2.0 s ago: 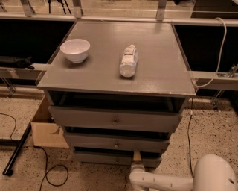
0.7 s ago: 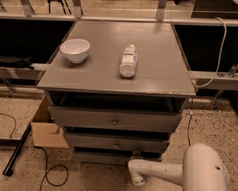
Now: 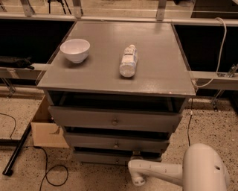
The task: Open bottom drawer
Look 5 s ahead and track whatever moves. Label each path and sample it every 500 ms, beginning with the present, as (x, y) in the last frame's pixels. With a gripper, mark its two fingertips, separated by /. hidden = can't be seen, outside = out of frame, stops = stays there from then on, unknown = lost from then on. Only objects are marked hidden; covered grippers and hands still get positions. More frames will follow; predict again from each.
robot gripper: (136, 149)/(135, 166) (136, 151)/(135, 164) (136, 152)/(135, 162) (136, 153)/(135, 162) (136, 155)/(136, 163) (137, 156)/(136, 164) (137, 157)/(136, 165) stops

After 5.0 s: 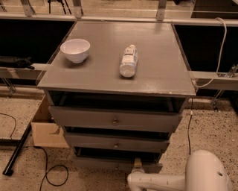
robot gripper: (138, 159)/(136, 167) (138, 157)/(137, 173) (139, 156)/(137, 176) (139, 156)/(137, 177) (139, 155)/(138, 177) (140, 155)/(138, 178) (141, 154)/(139, 178) (141, 154)/(139, 178) (140, 153)/(139, 178) (140, 152)/(139, 178) (139, 151)/(139, 178)

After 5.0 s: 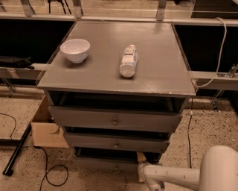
robot gripper: (139, 151)/(139, 178) (138, 152)/(139, 177) (138, 153)/(139, 174) (138, 159)/(139, 168) (139, 161)/(140, 170) (140, 164)/(141, 172) (140, 164)/(141, 172) (140, 162)/(141, 175) (141, 159)/(142, 185) (141, 158)/(142, 184) (142, 158)/(143, 183)

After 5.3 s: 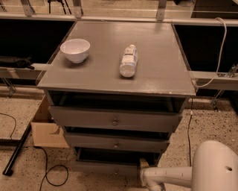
robot gripper: (142, 159)/(142, 181) (142, 162)/(143, 178) (143, 166)/(143, 175) (143, 167)/(143, 176) (144, 167)/(144, 176) (144, 167)/(144, 176) (142, 165)/(142, 178) (139, 161)/(140, 180) (136, 158)/(138, 183) (136, 161)/(138, 179) (140, 166)/(140, 177)

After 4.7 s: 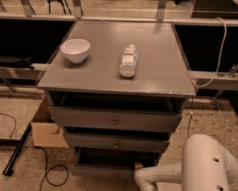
robot gripper: (137, 163)/(138, 177) (141, 167)/(141, 177) (143, 169)/(143, 178) (143, 170)/(143, 179) (143, 170)/(142, 179) (143, 171)/(142, 180) (143, 171)/(142, 180) (146, 172)/(145, 181) (147, 174)/(146, 183) stops

